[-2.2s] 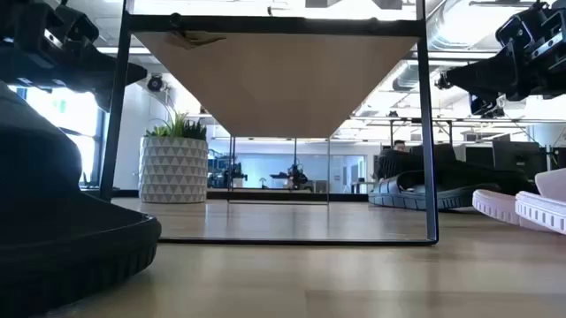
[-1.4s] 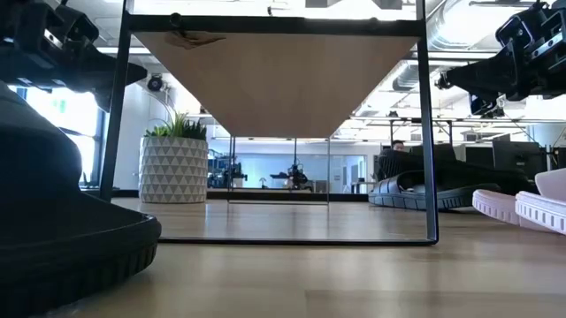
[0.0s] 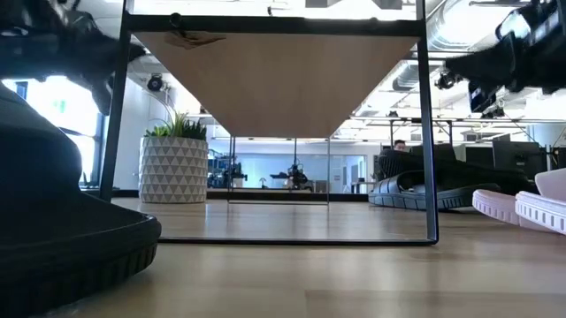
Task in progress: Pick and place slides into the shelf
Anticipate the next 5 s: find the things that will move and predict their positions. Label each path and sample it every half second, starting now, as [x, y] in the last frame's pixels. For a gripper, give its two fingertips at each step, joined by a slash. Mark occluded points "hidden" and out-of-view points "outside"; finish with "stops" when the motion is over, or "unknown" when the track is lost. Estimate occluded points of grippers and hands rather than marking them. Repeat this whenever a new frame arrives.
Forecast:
black slide sandal: [453, 171] [453, 171] [453, 171] [453, 171] [453, 171] [453, 171] [453, 171] [453, 171] [450, 171] [449, 169] [457, 149]
robot's left gripper: [146, 45]/[146, 44] [148, 34]/[148, 33] stops
robot's right gripper: [443, 61]/[443, 61] [448, 35]/[448, 35] [468, 23]/[470, 34] [467, 73]/[475, 84] [404, 46]/[409, 59] [405, 96]/[411, 105] [437, 127]/[447, 135] [450, 138]/[461, 145] [434, 146]/[444, 153] [429, 145]/[436, 150] [422, 135]/[422, 135]

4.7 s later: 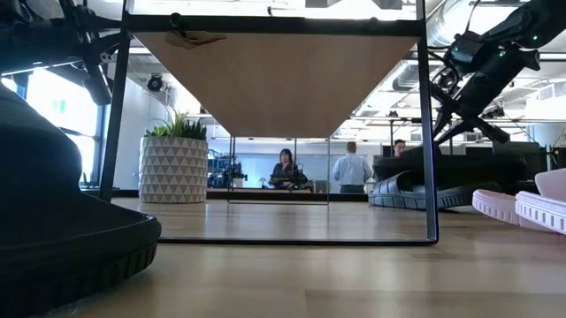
black slide sandal: [449, 168] [463, 133] [479, 102] [447, 124] [399, 151] [374, 169] [349, 182] [335, 190] [333, 186] [335, 186] [328, 182]
robot's left gripper: [147, 32]/[147, 32] [148, 33]/[147, 32] [148, 34]/[148, 33] [148, 34]/[148, 34] [149, 35]/[149, 35] [149, 35]/[149, 35] [149, 36]/[149, 36] [152, 43]/[152, 43] [152, 44]/[152, 44] [153, 48]/[152, 48] [154, 55]/[154, 55]
robot's right gripper: [430, 145]/[431, 146] [411, 104]/[411, 104] [454, 83]/[454, 83] [421, 95]/[421, 95] [375, 130]/[375, 130] [361, 134]/[361, 134] [338, 158]/[338, 158] [333, 164]/[333, 164] [331, 159]/[331, 159] [329, 161]/[329, 161] [319, 160]/[319, 160]

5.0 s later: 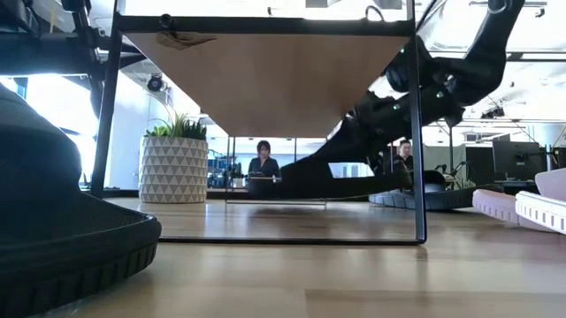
black slide sandal: [433, 193] [441, 193] [443, 193] [443, 193] [443, 193] [443, 193] [443, 193] [443, 193] [443, 193] [441, 193] [425, 175]
robot's right gripper: [318, 159]/[318, 159] [321, 168]/[321, 168] [313, 163]/[315, 170] [320, 160]/[324, 169] [353, 132]/[357, 141] [429, 105]/[439, 112] [420, 141]/[431, 152] [423, 152]/[432, 163] [431, 166]/[441, 177] [420, 171]/[429, 181] [407, 153]/[407, 153]

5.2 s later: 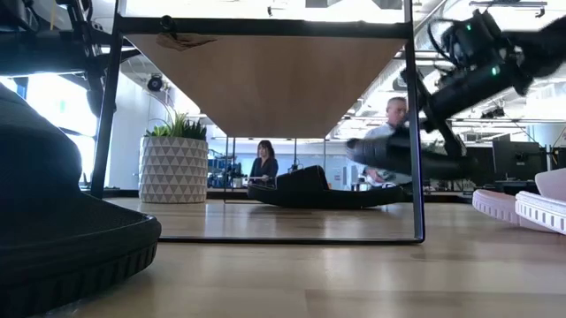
black slide sandal: [412, 158] [470, 90] [483, 114] [423, 178] [370, 194] [351, 192] [347, 191] [352, 193] [362, 193] stops
robot's right gripper: [391, 129]/[391, 129] [432, 75]/[432, 75] [447, 101]/[447, 101] [388, 155]/[388, 155] [341, 167]/[341, 167] [331, 164]/[331, 164] [325, 157]/[332, 169] [326, 150]/[335, 166] [350, 136]/[360, 151] [396, 104]/[405, 120] [471, 142]/[472, 143]

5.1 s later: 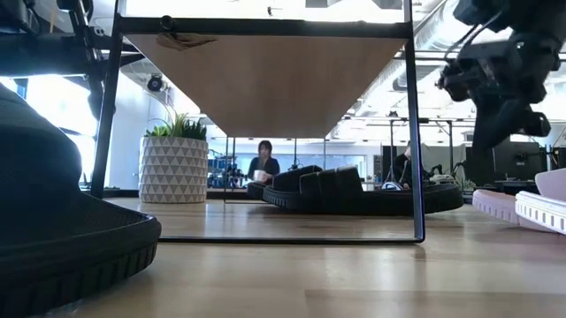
black slide sandal: [323, 191] [322, 191] [317, 191] [311, 191] [308, 191] stops
black slide sandal: [362, 193] [356, 193] [330, 192] [317, 191] [313, 191] [313, 192] [308, 192] [299, 192] [290, 192] stops
robot's right gripper: [476, 154]/[477, 155] [464, 193]/[464, 193] [424, 193]/[424, 193] [405, 186]/[405, 186] [408, 188]/[408, 188] [429, 175]/[429, 175] [409, 175]/[409, 175] [390, 191]/[390, 191] [378, 196]/[378, 196] [395, 182]/[395, 182] [381, 194]/[381, 194]

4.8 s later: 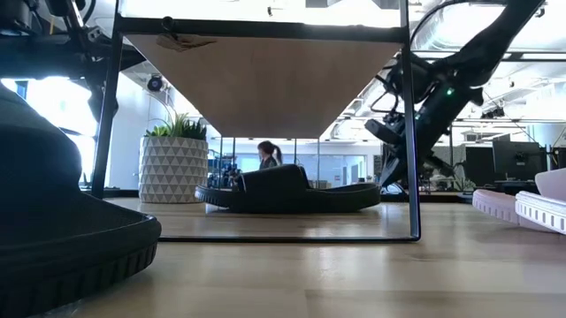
black slide sandal: [305, 191] [301, 191] [289, 191] [285, 191] stops
robot's right gripper: [382, 186]/[382, 186] [370, 191]/[370, 191] [354, 191]/[354, 191] [362, 189]/[362, 189] [391, 175]/[391, 175] [373, 184]/[373, 184] [400, 147]/[400, 147] [467, 3]/[467, 3] outside outside outside

